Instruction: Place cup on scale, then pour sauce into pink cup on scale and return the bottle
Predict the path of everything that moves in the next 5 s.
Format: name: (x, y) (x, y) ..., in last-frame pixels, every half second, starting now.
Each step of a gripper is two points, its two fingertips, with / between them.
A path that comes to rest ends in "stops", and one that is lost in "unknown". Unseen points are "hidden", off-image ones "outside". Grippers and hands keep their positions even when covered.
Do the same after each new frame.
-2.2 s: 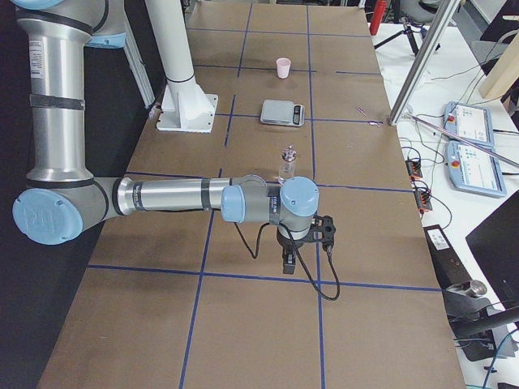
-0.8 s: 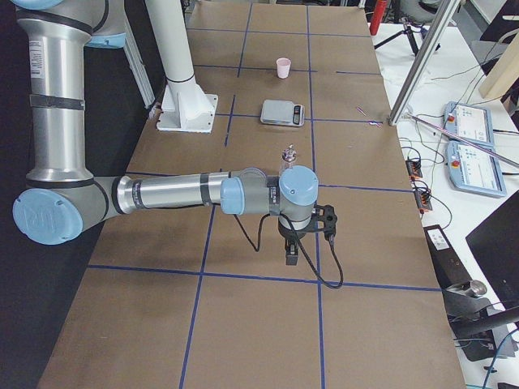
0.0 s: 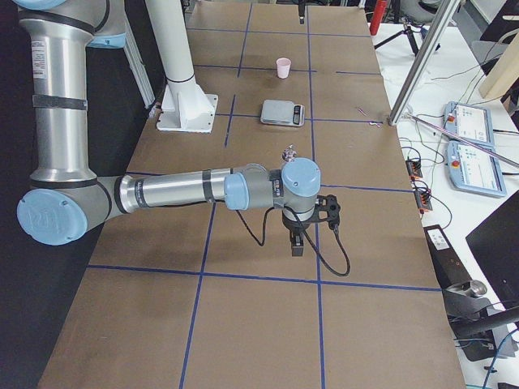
pink cup: (283, 67) (283, 67) (283, 67) (283, 67) (283, 67) (283, 67) (283, 67) (283, 63) (286, 68) (290, 78) (294, 88)
robot's left gripper: (308, 19)/(308, 25) (302, 38)/(303, 45) (291, 48)/(292, 55) (286, 52)/(287, 60) (286, 53)/(288, 61) (285, 55)/(286, 64) (284, 61)/(285, 66) (286, 61)/(286, 62) (292, 49)/(292, 50) (298, 58)/(298, 58) (296, 82)/(296, 82)

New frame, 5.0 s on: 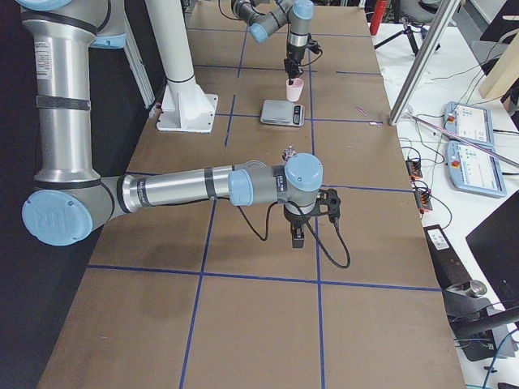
pink cup: (294, 89) (290, 94) (285, 98) (282, 101) (282, 101) (282, 101) hidden hidden (282, 101) stops
robot's left gripper: (295, 83)/(295, 84) (289, 91)/(289, 91) (285, 94)/(285, 94) (283, 96)/(284, 96) (282, 92)/(285, 97) (280, 78)/(286, 87) (287, 53)/(292, 61) (305, 28)/(307, 37) (320, 4)/(320, 14) outside/(314, 9) (312, 2)/(306, 11)
robot's right gripper: (294, 216)/(296, 243) (295, 213)/(296, 240) (295, 212)/(297, 239) (295, 212)/(297, 239) (296, 211)/(298, 238) (299, 204)/(300, 231) (294, 178)/(295, 204) (273, 141)/(272, 162) (262, 130)/(259, 148) (262, 138)/(261, 157) (270, 146)/(271, 166)

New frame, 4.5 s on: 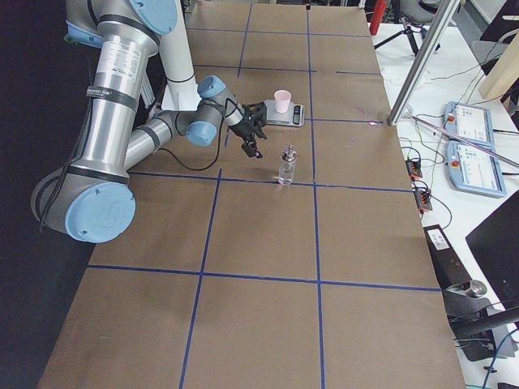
robot's right gripper: (262, 138)/(261, 157) (270, 146)/(271, 166) (273, 155)/(276, 173) (273, 155)/(275, 173) (276, 159)/(276, 177) (276, 159)/(275, 176) (278, 155)/(276, 171) (279, 156)/(277, 171) (280, 157)/(278, 173) (282, 159)/(280, 174) (287, 159)/(285, 174)

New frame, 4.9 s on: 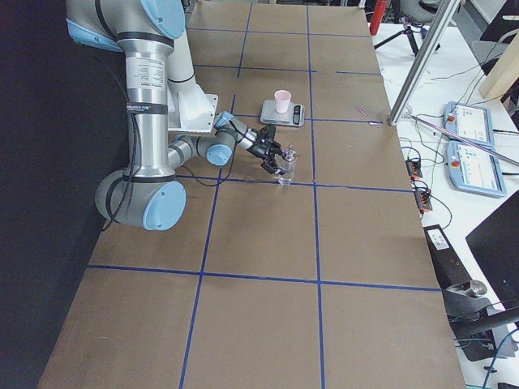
clear glass sauce bottle with metal spout: (287, 166) (287, 166) (288, 162) (291, 151) (294, 137) (297, 122) (300, 116) (302, 109) stops
robot's right gripper: (287, 159)/(284, 174) (290, 161)/(288, 176) (293, 162)/(290, 176) (297, 155)/(295, 166) (299, 130)/(299, 141) (302, 119)/(304, 129) (303, 113)/(308, 119) (306, 108)/(312, 109) (304, 109)/(311, 105) (303, 110)/(312, 102) (303, 114)/(311, 105)

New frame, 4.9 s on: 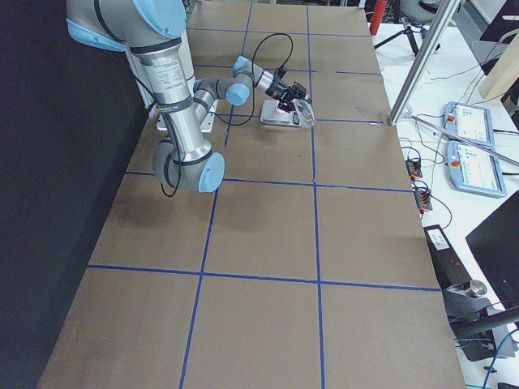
clear glass sauce bottle with metal spout: (302, 109) (302, 109) (302, 108) (300, 105) (299, 102) (298, 99) (300, 94) (300, 92) (299, 95) (298, 102) (296, 106)
robot's right gripper: (303, 113)/(311, 104) (304, 115)/(312, 105) (303, 112)/(310, 101) (301, 110)/(306, 97) (300, 109)/(305, 95) (301, 107)/(306, 92) (303, 103)/(307, 88) (303, 100)/(307, 85) (303, 103)/(307, 89) (301, 108)/(306, 96) (300, 111)/(305, 102)

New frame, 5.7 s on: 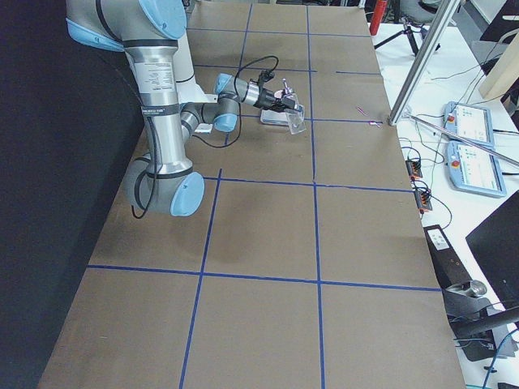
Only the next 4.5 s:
clear glass sauce bottle with metal spout: (293, 111) (293, 129) (292, 139) (290, 148) (289, 156) (290, 163) (288, 167) (284, 168) (283, 166) (282, 165)
robot's right gripper: (295, 113)/(302, 111) (294, 128)/(303, 131) (290, 133)/(300, 139) (285, 145)/(295, 153) (290, 151)/(298, 161) (293, 159)/(301, 170) (291, 161)/(298, 171) (286, 163)/(292, 174) stops

